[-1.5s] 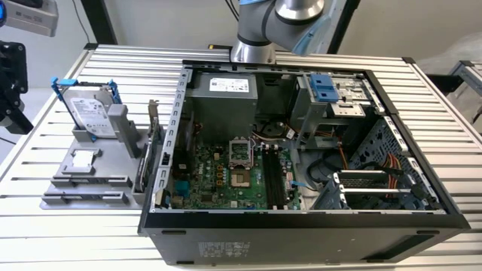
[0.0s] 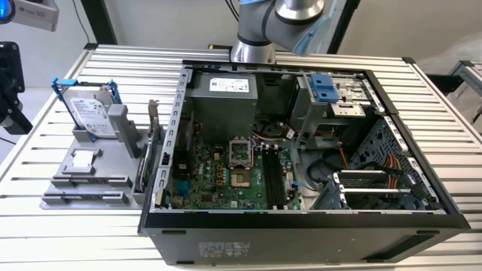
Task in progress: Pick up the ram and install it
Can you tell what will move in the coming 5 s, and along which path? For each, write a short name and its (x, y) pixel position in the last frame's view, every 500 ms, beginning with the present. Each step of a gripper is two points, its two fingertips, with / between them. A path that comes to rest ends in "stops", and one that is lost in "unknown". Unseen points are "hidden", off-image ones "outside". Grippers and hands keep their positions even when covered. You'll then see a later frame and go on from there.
gripper: (23, 130)/(23, 130) (23, 130)/(23, 130) (23, 130)/(23, 130) (28, 114)/(11, 140) (32, 99)/(1, 150) (32, 100)/(1, 151) (32, 100)/(2, 151) (33, 100)/(3, 151) (35, 101)/(5, 152) stops

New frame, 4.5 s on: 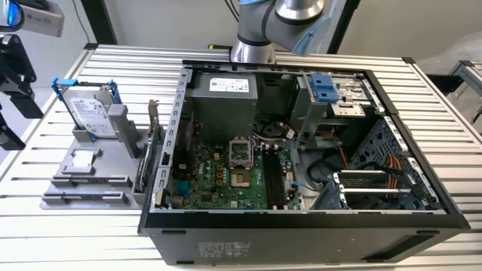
gripper: (36, 102)/(7, 153) (37, 103)/(8, 153) (38, 104)/(10, 154) (40, 105)/(12, 155) (41, 106)/(13, 156) (43, 109)/(16, 158) (44, 110)/(18, 159) (45, 111)/(19, 159) (46, 111)/(20, 160) stops

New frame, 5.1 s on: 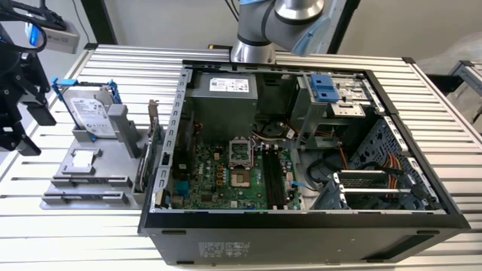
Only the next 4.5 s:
gripper: (49, 111)/(24, 159) (50, 111)/(26, 158) (52, 111)/(27, 158) (53, 111)/(29, 158) (54, 111)/(30, 158) (54, 111)/(31, 158) (55, 112)/(31, 158) (55, 112)/(32, 159) stops

